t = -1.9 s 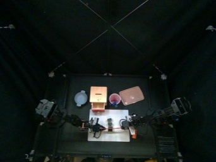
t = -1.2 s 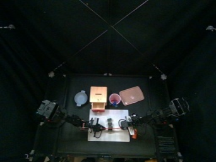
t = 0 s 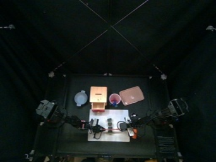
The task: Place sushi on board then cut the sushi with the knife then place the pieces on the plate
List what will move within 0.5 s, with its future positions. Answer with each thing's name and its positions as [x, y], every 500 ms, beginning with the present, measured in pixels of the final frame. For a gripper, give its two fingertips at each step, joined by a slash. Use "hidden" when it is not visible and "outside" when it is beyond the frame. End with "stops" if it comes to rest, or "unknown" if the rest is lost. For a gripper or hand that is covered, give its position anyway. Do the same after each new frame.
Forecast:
red knife: [112, 130] [116, 125]
left gripper: [106, 129]/[106, 130] [107, 122]/[107, 127]
right gripper: [118, 129]/[118, 130] [123, 124]/[123, 125]

